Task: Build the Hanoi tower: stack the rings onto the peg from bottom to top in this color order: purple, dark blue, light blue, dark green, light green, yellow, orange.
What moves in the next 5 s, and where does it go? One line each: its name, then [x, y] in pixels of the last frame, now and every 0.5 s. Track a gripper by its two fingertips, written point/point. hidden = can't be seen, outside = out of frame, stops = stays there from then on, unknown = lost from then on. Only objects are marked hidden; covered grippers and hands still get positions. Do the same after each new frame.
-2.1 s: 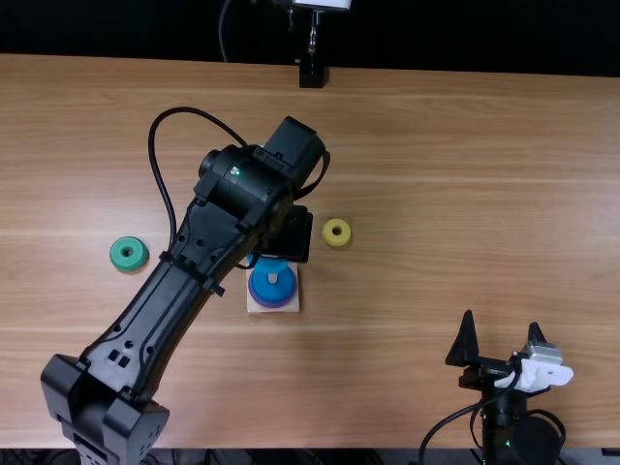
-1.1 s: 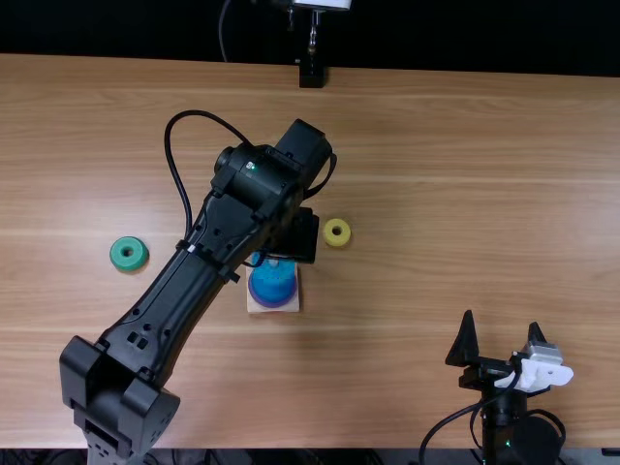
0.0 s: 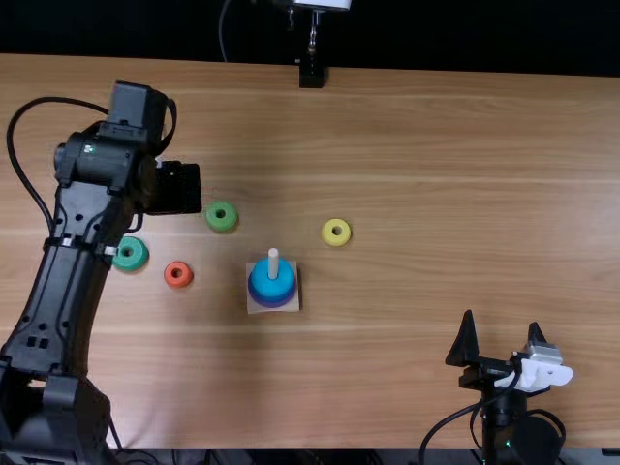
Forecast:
dark green ring: [129, 254] [129, 254] [129, 254] [129, 254] [129, 254] [127, 254] [119, 263] [129, 263] [143, 251] hidden hidden
robot's left gripper: [121, 199]/[186, 194] [94, 224]/[155, 225] [98, 238]/[157, 240] [87, 251]/[144, 248] [90, 255]/[147, 253] [90, 258]/[147, 255] [101, 260]/[137, 259] [110, 256]/[149, 258] [140, 245]/[182, 252] [201, 233]/[244, 242] [228, 237]/[270, 246]

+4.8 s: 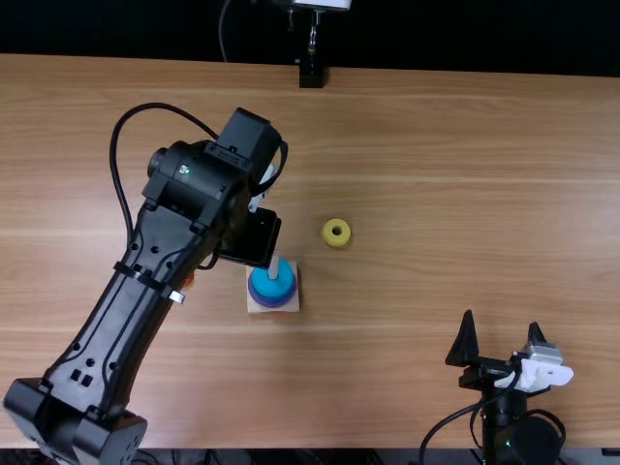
robot's left gripper: [220, 241]/[263, 250] [241, 239]/[283, 249] [247, 243]/[289, 252] [252, 246]/[294, 256] [252, 246]/[294, 257] [252, 246]/[295, 257] [248, 245]/[298, 258] [254, 242]/[295, 252] [253, 243]/[294, 253] [249, 246]/[291, 256] [249, 248]/[290, 258]

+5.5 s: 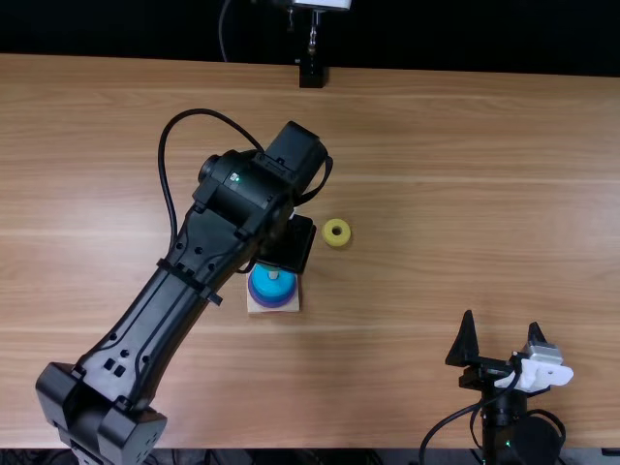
dark green ring: [273, 253] [274, 256] [272, 273] stops
robot's left gripper: [255, 246]/[296, 257] [251, 248]/[298, 260] [253, 209]/[311, 219] [204, 177]/[263, 178] [190, 181]/[244, 198] [192, 194]/[244, 212] [192, 205]/[243, 222] [201, 211]/[232, 221] [199, 214]/[229, 224] [194, 209]/[229, 218] [214, 230]/[252, 239]

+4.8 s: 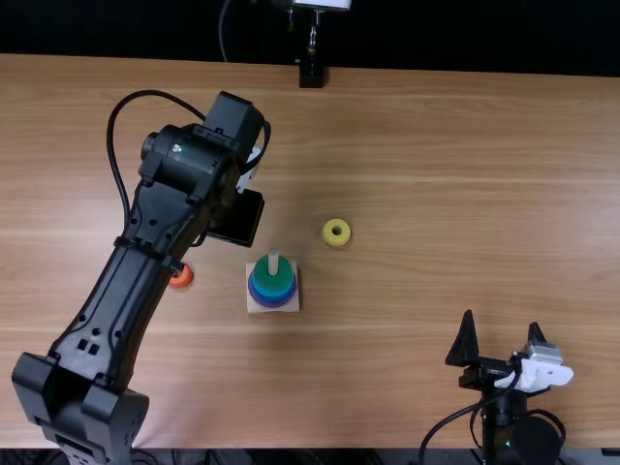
light green ring: hidden hidden hidden hidden hidden hidden hidden [278, 254] [275, 269] stops
robot's left gripper: [207, 220]/[244, 229] [234, 233]/[272, 243] [245, 240]/[283, 249] [248, 240]/[287, 250] [255, 242]/[293, 253] [253, 248]/[290, 259] [257, 245]/[294, 256] [258, 249]/[295, 259] [248, 243]/[301, 256] [213, 142]/[282, 148] [95, 221]/[165, 214]

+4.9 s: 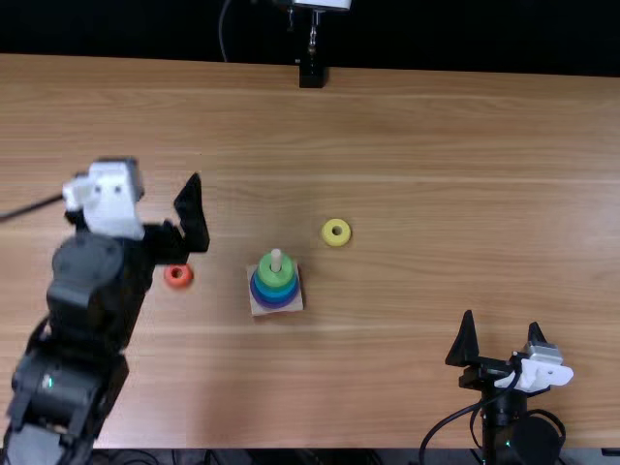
robot's left gripper: [120, 183]/[192, 180] [88, 286]/[153, 283] [106, 307]/[169, 311] [106, 305]/[172, 314] stops
robot's right gripper: [469, 310]/[532, 321] [469, 310]/[532, 321] [469, 310]/[532, 321] [469, 310]/[532, 321] [469, 310]/[532, 321] [469, 310]/[532, 321] [485, 307]/[552, 317] [489, 274]/[564, 280] [426, 221]/[498, 201] [348, 195]/[407, 167] [322, 206]/[375, 186]

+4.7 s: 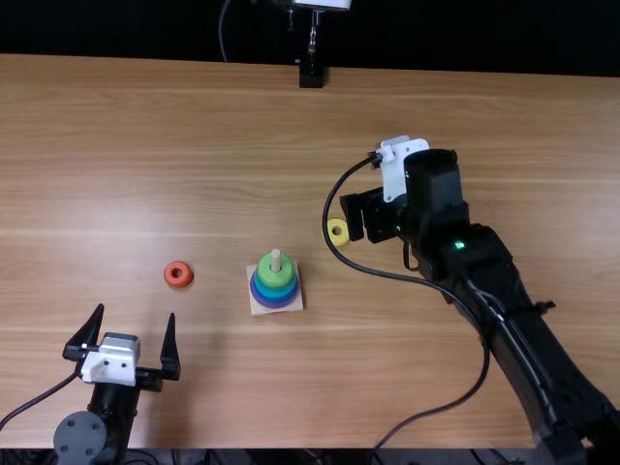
robot's right gripper: [338, 197]/[394, 177] [313, 215]/[365, 196] [299, 228]/[347, 207] [301, 242]/[349, 222] [301, 243]/[349, 224] [298, 237]/[346, 218] [294, 246]/[342, 226] [305, 241]/[331, 230] [304, 234]/[329, 224] [310, 240]/[335, 227] [313, 227]/[339, 213]

